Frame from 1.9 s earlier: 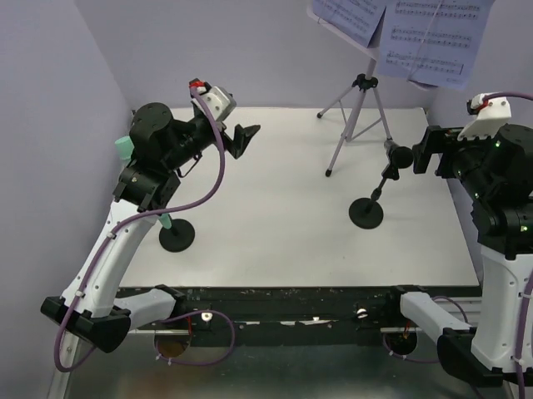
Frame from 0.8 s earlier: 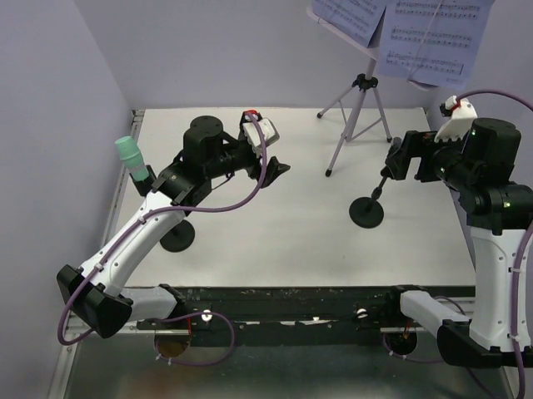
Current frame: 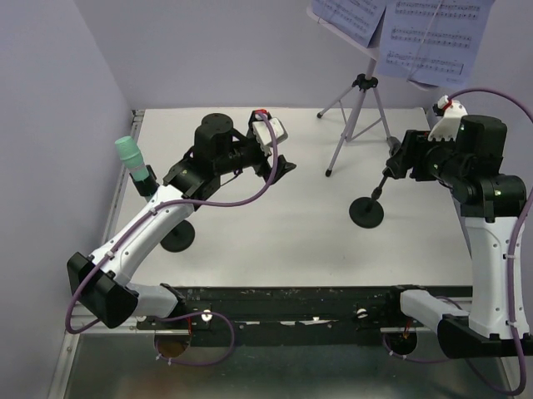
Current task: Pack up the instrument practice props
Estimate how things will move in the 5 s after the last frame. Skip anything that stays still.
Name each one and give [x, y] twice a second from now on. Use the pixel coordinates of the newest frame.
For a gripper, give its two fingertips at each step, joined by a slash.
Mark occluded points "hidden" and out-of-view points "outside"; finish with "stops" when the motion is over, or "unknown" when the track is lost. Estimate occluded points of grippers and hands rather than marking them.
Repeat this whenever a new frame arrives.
black microphone: [401, 153] [401, 152] [397, 150] [395, 150] [360, 162] [328, 167] [310, 164] stops
black round-base microphone stand: [374, 195] [374, 195] [374, 195] [374, 195] [352, 210] [326, 213] [308, 205] [306, 206] stops
robot's left gripper: [282, 136]/[296, 165] [284, 137]/[298, 165] [284, 136]/[298, 164] [284, 136]/[298, 165] [281, 146]/[295, 174] [284, 151]/[294, 181] [281, 157]/[290, 187] [285, 163]/[293, 190] stops
robot's right gripper: [389, 161]/[413, 160] [403, 167]/[419, 167] [393, 160]/[420, 158] [394, 159]/[413, 158] [366, 164]/[379, 158] [331, 155]/[339, 143] [319, 160]/[323, 148] [320, 166]/[327, 141] [340, 200]/[349, 172] [322, 189]/[330, 164] [315, 183]/[320, 164]

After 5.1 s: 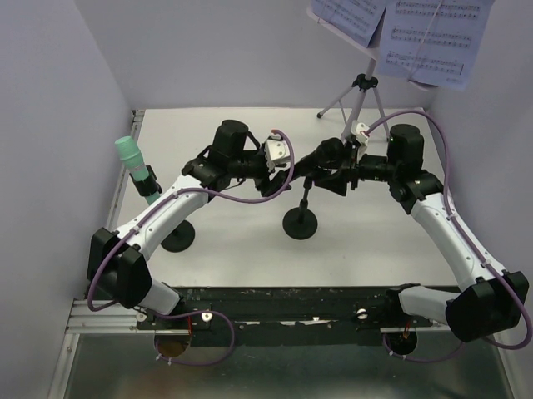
black microphone: [308, 165] [310, 162] [301, 138] [296, 130] [296, 96] [298, 87] [304, 90] [309, 90] [374, 130] [414, 221] [417, 241]
robot's left gripper: [287, 166]/[292, 187] [291, 174]/[293, 185] [287, 156]/[290, 166] [282, 152]/[286, 162] [284, 126]/[289, 137] [286, 115]/[292, 126] [292, 120]/[297, 132] [286, 111]/[300, 142] [279, 115]/[295, 146] [278, 120]/[293, 150] [276, 125]/[291, 155]
robot's right gripper: [315, 182]/[319, 165] [316, 181]/[318, 169] [317, 182]/[320, 170] [318, 183]/[327, 158] [315, 135]/[327, 112] [291, 108]/[297, 85] [275, 95]/[277, 84] [285, 92]/[290, 81] [356, 131]/[368, 122] [400, 215]/[411, 211] [407, 241]/[418, 240]

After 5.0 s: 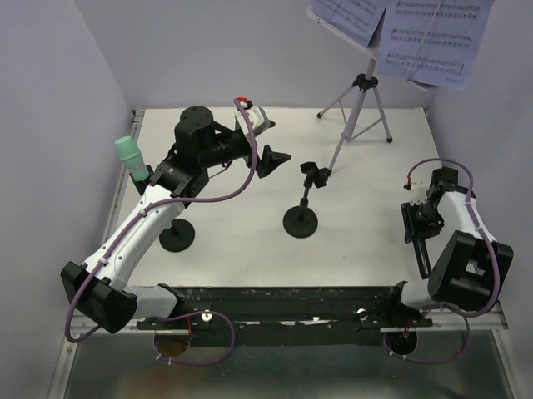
robot's left gripper: [276, 125]/[291, 155] [275, 128]/[290, 157] [275, 129]/[289, 159] [274, 133]/[288, 163] [278, 167]/[287, 195] [280, 188]/[289, 210] [283, 188]/[292, 209] [293, 193]/[299, 211] [305, 198]/[309, 211] [303, 204]/[308, 216] [302, 206]/[307, 216]
robot's right gripper: [407, 241]/[418, 239] [410, 246]/[421, 246] [404, 243]/[429, 243] [400, 220]/[428, 219] [356, 205]/[372, 182] [321, 189]/[327, 164] [312, 176]/[316, 158] [310, 172]/[310, 167] [308, 174]/[308, 173] [304, 177]/[304, 176] [302, 184]/[302, 184]

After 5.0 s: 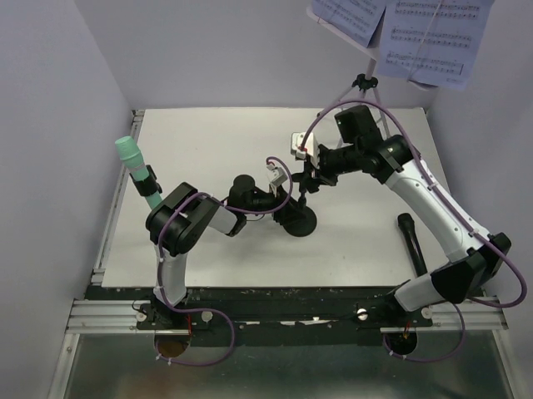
black round-base microphone stand: [301, 206] [302, 207] [334, 204] [389, 200] [417, 196] [431, 192] stops
robot's left gripper: [302, 206]/[307, 216] [293, 203]/[300, 214] [287, 198]/[294, 210] [285, 193]/[293, 207] [282, 195]/[290, 209] [281, 196]/[289, 211] [283, 188]/[291, 204] [282, 189]/[289, 205] [280, 188]/[288, 205] stops
robot's right gripper: [302, 184]/[302, 184] [302, 192]/[302, 192] [329, 184]/[329, 183] [401, 175]/[402, 175] [440, 163]/[440, 163] [441, 165]/[455, 163] [433, 179]/[464, 174] [433, 251]/[464, 252] [444, 270]/[473, 271] [451, 273]/[463, 273] [446, 268]/[464, 269]

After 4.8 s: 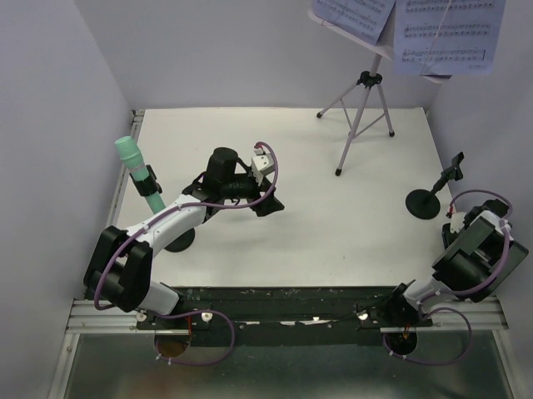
black microphone: hidden hidden hidden [439, 257] [428, 258] stops
mint green microphone: [143, 180] [143, 180] [143, 180] [143, 180] [143, 180] [143, 180] [143, 180] [143, 180] [144, 179] [145, 177] [198, 153]
black round-base microphone stand: [166, 214] [166, 214] [166, 214] [166, 214] [166, 214] [166, 214] [166, 214] [166, 214] [166, 214] [166, 214] [208, 194]
robot's left gripper: [277, 190]/[285, 207] [276, 191]/[284, 208] [279, 181]/[286, 199] [273, 115]/[285, 150] [165, 91]/[203, 127] [152, 157]/[187, 175] [85, 93]/[138, 102] [40, 77]/[101, 78] [27, 91]/[90, 89] [34, 100]/[96, 100] [81, 95]/[134, 105]
robot's right gripper: [448, 270]/[460, 271] [439, 265]/[466, 268] [439, 258]/[471, 262] [436, 214]/[471, 208] [374, 210]/[394, 178] [315, 191]/[322, 158] [227, 163]/[238, 131] [154, 175]/[175, 148] [131, 183]/[156, 157] [129, 176]/[143, 163] [179, 147]/[188, 138]

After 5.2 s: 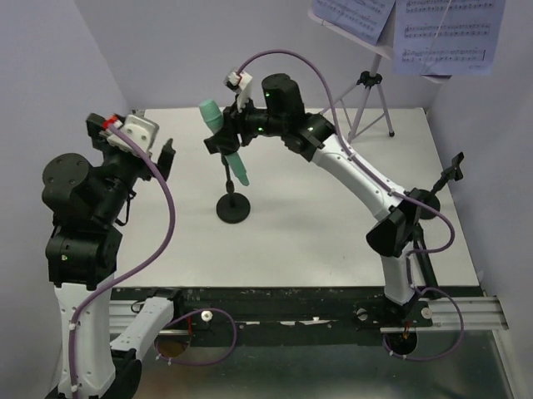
mint green microphone: [224, 140] [271, 166] [281, 170] [281, 170] [281, 169] [280, 169] [278, 170] [277, 170] [279, 169] [284, 147] [323, 145]
black round-base microphone stand: [229, 185] [266, 208] [270, 208] [271, 208] [271, 208] [272, 207] [275, 208] [276, 209] [276, 208] stops
robot's left gripper: [131, 116]/[172, 136] [217, 150]/[229, 180] [254, 161]/[259, 191] [270, 163]/[271, 192] [275, 169]/[274, 189] [275, 169]/[274, 189] [275, 170]/[274, 189] [275, 171]/[273, 195] [278, 178]/[276, 188] [278, 175]/[277, 188] [273, 166]/[274, 195]
robot's right gripper: [210, 142]/[217, 132] [265, 173]/[263, 160] [274, 176]/[271, 162] [275, 177]/[271, 163] [275, 177]/[271, 163] [274, 176]/[272, 162] [262, 173]/[262, 161] [261, 173]/[261, 162] [263, 173]/[263, 162] [271, 137]/[272, 123] [309, 132]/[314, 118]

